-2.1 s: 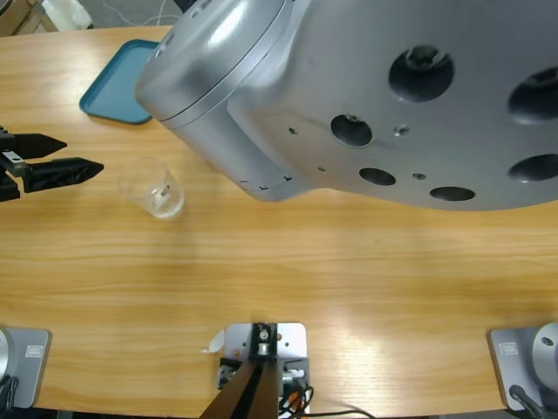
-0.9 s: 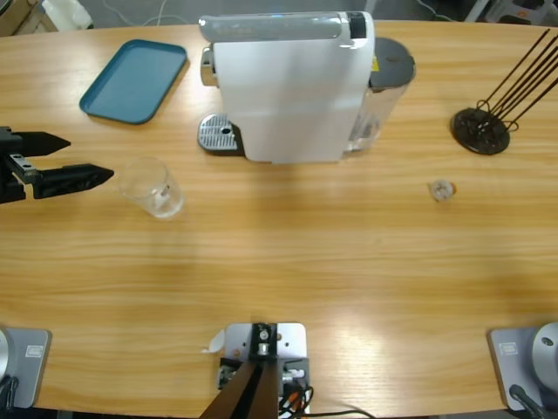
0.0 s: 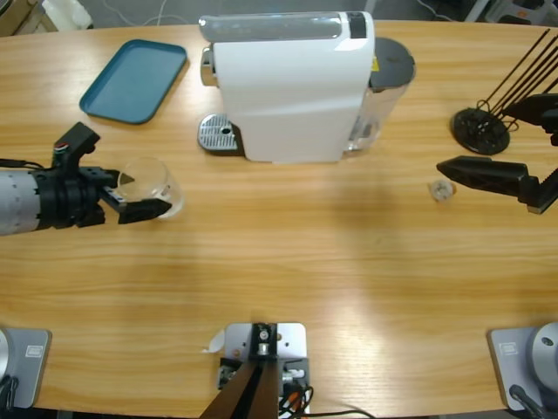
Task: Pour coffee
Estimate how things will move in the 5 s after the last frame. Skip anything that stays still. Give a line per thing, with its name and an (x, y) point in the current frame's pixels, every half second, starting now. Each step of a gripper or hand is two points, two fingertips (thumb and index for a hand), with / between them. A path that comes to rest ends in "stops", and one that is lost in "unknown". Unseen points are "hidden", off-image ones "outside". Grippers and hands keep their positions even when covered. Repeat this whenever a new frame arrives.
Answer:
clear glass cup: (153, 188) (154, 188) (155, 171) (174, 151) (193, 132) (208, 116) stops
orange coffee capsule: (442, 190) (442, 190) (442, 190) (481, 154) (520, 117) (550, 88) (543, 88) (519, 110) (514, 114) (521, 107) (528, 96)
left gripper: (172, 205)/(135, 180) (187, 194)/(152, 173) (187, 179)/(153, 157) (203, 160)/(170, 138) (219, 141)/(187, 118) (232, 126)/(201, 102) (233, 126)/(201, 96) (217, 127)/(181, 93) (199, 142)/(161, 113) (109, 152)/(66, 123) (71, 162)/(28, 134)
right gripper: (436, 166)/(500, 111) (444, 169)/(508, 116) (462, 174)/(526, 122) (471, 171)/(535, 122) (480, 169)/(544, 122) (486, 167)/(551, 122) (486, 169)/(550, 123) (481, 175)/(543, 128) (486, 175)/(548, 128) (486, 114)/(537, 77) (436, 8)/(480, 0)
human hand: outside outside outside outside outside (556, 92)/(540, 93) (553, 89)/(538, 95) (527, 114)/(513, 114) (519, 119)/(502, 117) (529, 108)/(511, 109) (522, 90)/(518, 103)

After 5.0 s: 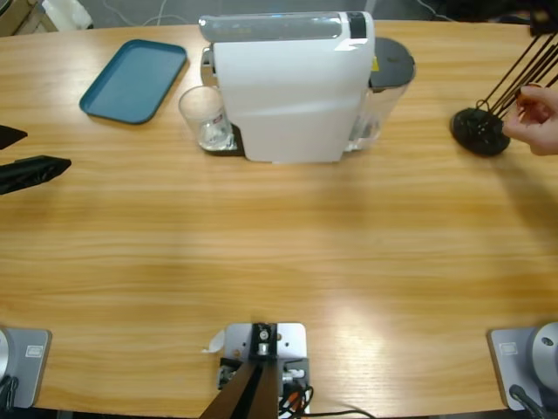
orange coffee capsule: (528, 96) (551, 73) hidden (493, 133) stops
left gripper: (71, 162)/(28, 134) (77, 165)/(33, 137) (78, 165)/(34, 138) stops
right gripper: (436, 8)/(480, 0) (362, 12)/(376, 7) (354, 5)/(360, 2) (361, 3)/(367, 1) (361, 6)/(367, 4) (353, 14)/(359, 12) (351, 16)/(357, 14) (351, 19)/(357, 16) (364, 5)/(370, 3) outside (350, 11)/(357, 9)
human hand: (522, 90)/(518, 103) (551, 75)/(543, 78) (556, 65)/(550, 68) (533, 128)/(499, 133) outside outside outside outside outside outside outside

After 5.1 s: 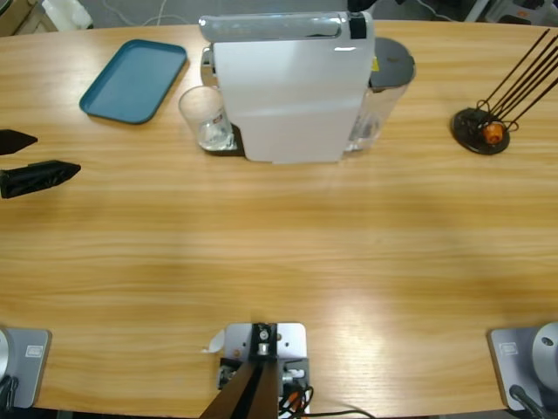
right gripper: (350, 11)/(357, 9) (354, 12)/(360, 10) (358, 14)/(364, 11) (357, 14)/(364, 11) (348, 18)/(354, 15) (337, 24)/(344, 21) outside (353, 16)/(359, 13) (352, 6)/(358, 4) (356, 14)/(362, 11) (356, 15)/(362, 12)

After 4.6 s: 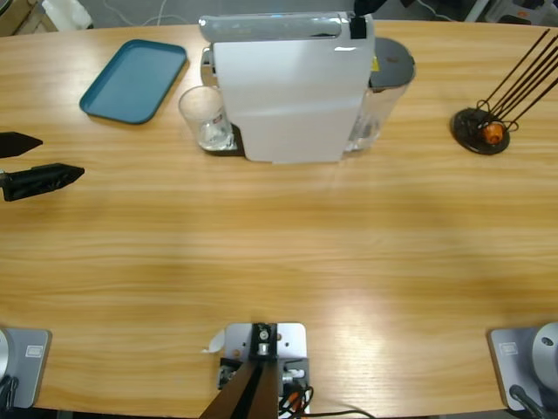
left gripper: (85, 170)/(44, 142) (85, 170)/(44, 142) (85, 170)/(44, 142) (87, 171)/(45, 143) (92, 170)/(48, 138) (100, 171)/(58, 138) (100, 182)/(67, 144) (97, 187)/(69, 146) (95, 184)/(65, 144) stops
right gripper: (357, 16)/(363, 13) (356, 15)/(362, 12) (354, 17)/(360, 14) outside (403, 186)/(441, 137) (403, 211)/(446, 153) (405, 216)/(448, 158) (405, 218)/(448, 160) (405, 219)/(447, 162) stops

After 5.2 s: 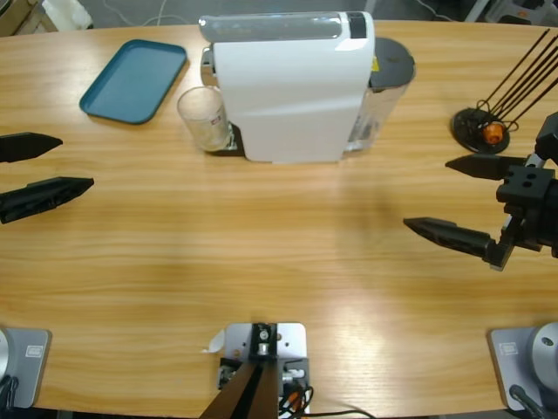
left gripper: (94, 181)/(63, 142) (95, 181)/(64, 142) (97, 182)/(66, 143) (99, 182)/(68, 144) (99, 182)/(68, 144) (107, 178)/(74, 143) (131, 166)/(97, 135) (199, 135)/(166, 110) (220, 126)/(190, 103) (223, 127)/(193, 105) (225, 126)/(197, 107)

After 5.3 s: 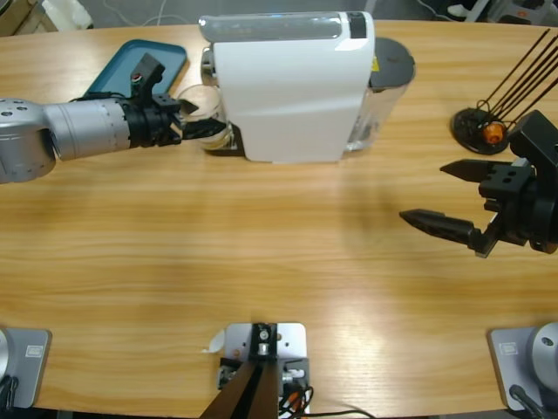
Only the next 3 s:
clear glass cup: (205, 116) (129, 70) (99, 60) (105, 69) (109, 79) (107, 83) (105, 87)
left gripper: (227, 126)/(199, 107) (152, 71)/(120, 63) (121, 58)/(89, 56) (125, 66)/(94, 63) (127, 83)/(96, 75) (118, 120)/(89, 101) (108, 156)/(81, 127)

